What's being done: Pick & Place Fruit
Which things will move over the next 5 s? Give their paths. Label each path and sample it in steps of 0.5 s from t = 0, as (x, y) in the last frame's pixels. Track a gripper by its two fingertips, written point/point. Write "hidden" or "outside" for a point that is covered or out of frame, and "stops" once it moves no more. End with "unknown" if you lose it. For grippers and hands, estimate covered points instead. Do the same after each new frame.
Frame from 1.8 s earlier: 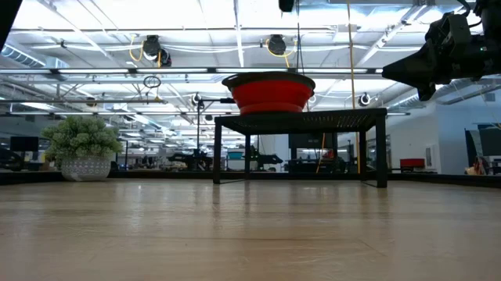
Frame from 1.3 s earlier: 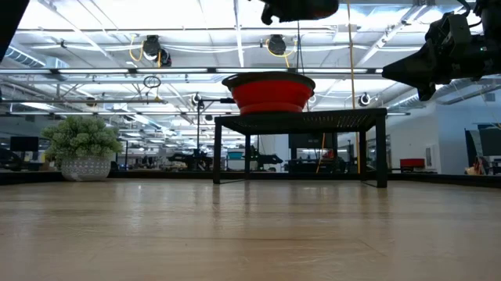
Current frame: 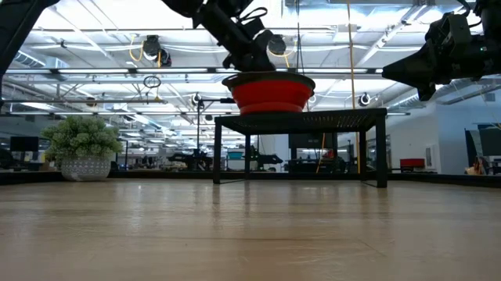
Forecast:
robot's left gripper: (265, 75)/(274, 72) (259, 83)/(268, 80) (254, 89)/(263, 85) (258, 87)/(266, 83) (261, 89)/(270, 85) (260, 90)/(272, 84) (257, 60)/(269, 50) (239, 47)/(253, 28) (206, 35)/(227, 12) (172, 34)/(196, 14) (104, 92)/(128, 84)

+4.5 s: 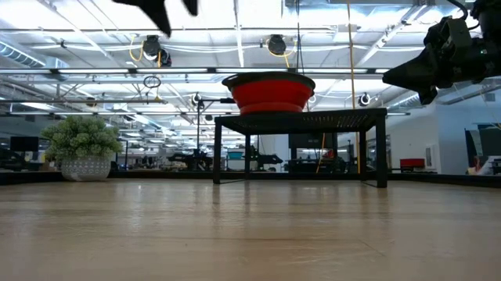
wooden-handled knife: hidden hidden hidden hidden hidden hidden hidden hidden hidden (119, 57) (178, 30)
robot's left gripper: (172, 34)/(196, 14) (104, 92)/(128, 84) (34, 121)/(60, 116) outside outside outside outside outside outside (66, 125)/(72, 116) (215, 30)/(216, 24)
robot's right gripper: (383, 77)/(383, 80) (383, 77)/(383, 80) (383, 77)/(383, 80) (383, 77)/(383, 80) (383, 77)/(383, 80) (383, 77)/(383, 81) (383, 76)/(383, 80) (383, 76)/(382, 80) (383, 70)/(382, 74) outside/(400, 3) outside

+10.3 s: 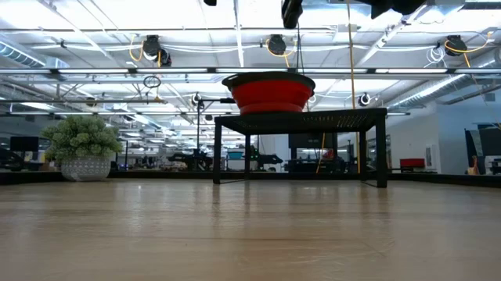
wooden-handled knife: hidden hidden hidden (342, 22) (362, 51) (365, 76) (364, 89) (362, 91) (358, 71) (354, 52) (353, 51)
robot's left gripper: outside outside outside outside (246, 17)/(258, 0) (240, 44)/(251, 33) (205, 43)/(213, 32) (185, 46)/(191, 35) stops
robot's right gripper: outside outside outside (330, 23)/(332, 29) (353, 58)/(356, 62) (349, 79)/(354, 83) (347, 91)/(353, 95) (347, 95)/(352, 98) (347, 94)/(353, 97) (341, 65)/(346, 70) (345, 42)/(350, 46)

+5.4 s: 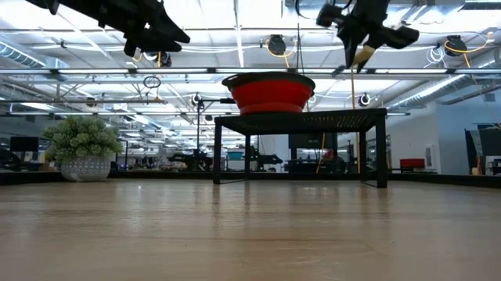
wooden-handled knife: (355, 60) (350, 78) (349, 82) (346, 93) (343, 99) (337, 106) (332, 107) (326, 107) stops
robot's left gripper: (184, 48)/(191, 39) (184, 48)/(191, 40) (184, 48)/(191, 40) (184, 48)/(191, 40) (185, 44)/(192, 36) (185, 44)/(192, 36) (185, 44)/(192, 36) (185, 44)/(192, 36) (185, 43)/(192, 35) (174, 28)/(177, 20) (167, 18)/(167, 18)
robot's right gripper: (351, 68)/(358, 70) (348, 88)/(356, 89) (348, 92)/(356, 93) (342, 110)/(350, 111) (336, 110)/(344, 112) (331, 110)/(340, 112) (329, 110)/(336, 111) (325, 109)/(332, 111) (335, 87)/(338, 88) (340, 50)/(340, 50) (348, 23)/(348, 24)

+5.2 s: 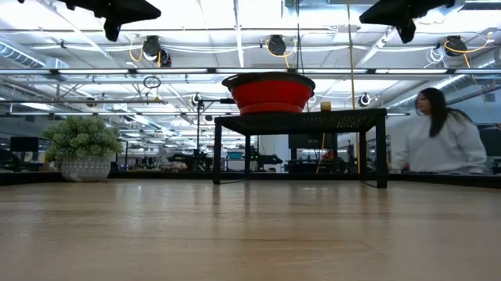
robot's left gripper: (162, 15)/(162, 14) (149, 9)/(149, 9) (119, 24)/(119, 24) (116, 45)/(116, 45) (122, 66)/(122, 66) (124, 72)/(124, 72) stops
robot's right gripper: (360, 20)/(360, 20) (379, 16)/(379, 16) (390, 20)/(390, 20) (383, 47)/(383, 47) (385, 68)/(385, 68) (387, 81)/(387, 81) (384, 91)/(384, 91) (385, 83)/(385, 83) stops

